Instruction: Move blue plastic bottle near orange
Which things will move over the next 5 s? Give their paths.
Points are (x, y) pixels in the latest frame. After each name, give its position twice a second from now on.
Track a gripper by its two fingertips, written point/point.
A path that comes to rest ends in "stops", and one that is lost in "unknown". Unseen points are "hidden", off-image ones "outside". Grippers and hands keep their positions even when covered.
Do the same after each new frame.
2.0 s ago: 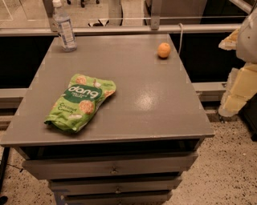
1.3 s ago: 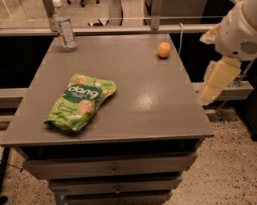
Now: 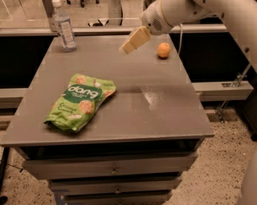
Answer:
robot gripper with yellow fingers: (121, 51)/(132, 32) (117, 49)/(127, 31) (104, 42)/(114, 25) (86, 33)/(98, 17) (74, 32)/(85, 17) (66, 35)/(75, 19) (60, 38)/(69, 22) (54, 40)/(64, 24) (53, 41)/(63, 25) (54, 41)/(64, 25) (54, 38)/(63, 24)

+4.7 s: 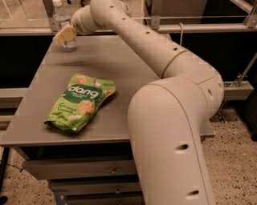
clear plastic bottle with blue label: (65, 28) (64, 27) (64, 27) (65, 27) (68, 25) (73, 23) (79, 21) (81, 24) (82, 25) (99, 26) (113, 26)
robot gripper with yellow fingers: (55, 41)/(64, 25) (54, 36)/(62, 24) (53, 31)/(60, 22) (53, 27)/(59, 20) (57, 24)/(63, 17) (62, 20)/(67, 14) (69, 14)/(74, 9) (73, 17)/(77, 11) (73, 18)/(78, 12) (89, 19)/(93, 13) (103, 20)/(107, 14)

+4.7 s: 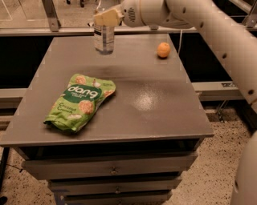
clear plastic bottle with blue label: (104, 26) (117, 26) (130, 26) (132, 28) (133, 27) (136, 26) (139, 25) (142, 27) (143, 30) (144, 32) (144, 34)
robot gripper with yellow fingers: (94, 19)/(98, 13) (108, 21)/(112, 15) (121, 22)/(125, 16) (123, 24)/(127, 18) (124, 24)/(128, 18) (127, 23)/(131, 17) (131, 23)/(135, 17) (134, 25)/(138, 18) (135, 28)/(139, 21) (136, 30)/(139, 23) (135, 32)/(140, 23)

